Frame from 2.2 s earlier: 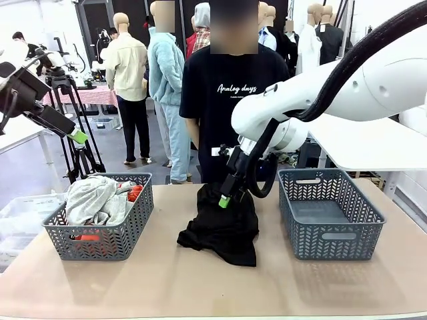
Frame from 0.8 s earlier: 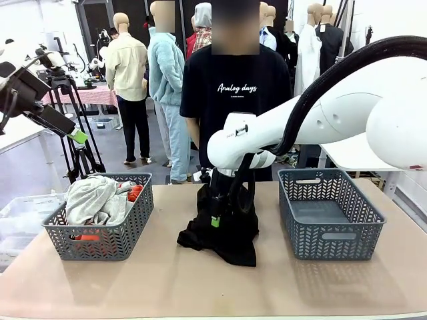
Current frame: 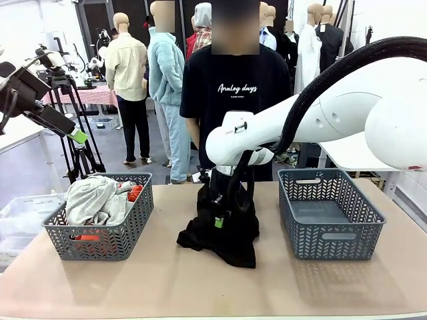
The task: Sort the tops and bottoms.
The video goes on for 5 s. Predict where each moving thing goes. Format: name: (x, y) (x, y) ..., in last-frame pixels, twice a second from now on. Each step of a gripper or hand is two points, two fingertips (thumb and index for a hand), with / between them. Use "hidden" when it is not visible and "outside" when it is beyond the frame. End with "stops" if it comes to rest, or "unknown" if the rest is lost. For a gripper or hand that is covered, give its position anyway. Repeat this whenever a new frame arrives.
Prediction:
black garment: (222, 228) (220, 229) (215, 212) (208, 176) (207, 170) (207, 171) stops
human hand: outside outside outside outside outside outside outside outside (313, 157)/(321, 161) (312, 146)/(321, 157) (312, 142)/(323, 156)
robot's right gripper: (224, 220)/(217, 226) (221, 222)/(219, 223) (213, 185)/(211, 187) (207, 138)/(205, 140) stops

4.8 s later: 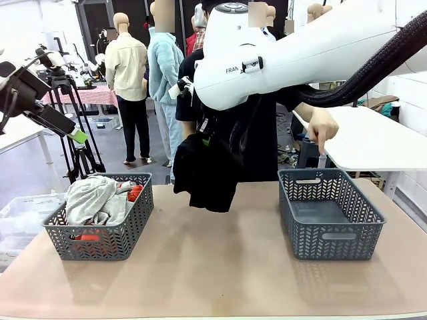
black garment: (207, 173) (207, 173) (207, 173) (242, 111) (311, 109) (316, 132) (321, 155) (327, 177) (330, 192) (323, 209) (323, 209)
robot's right gripper: (207, 140)/(205, 143) (207, 140)/(205, 143) (208, 139)/(206, 142) (243, 71)/(240, 74) (310, 72)/(306, 76) (349, 102)/(345, 105) (348, 104)/(343, 107) (327, 143)/(323, 145) (334, 152)/(325, 157) (331, 137)/(310, 148) (330, 129)/(305, 142)

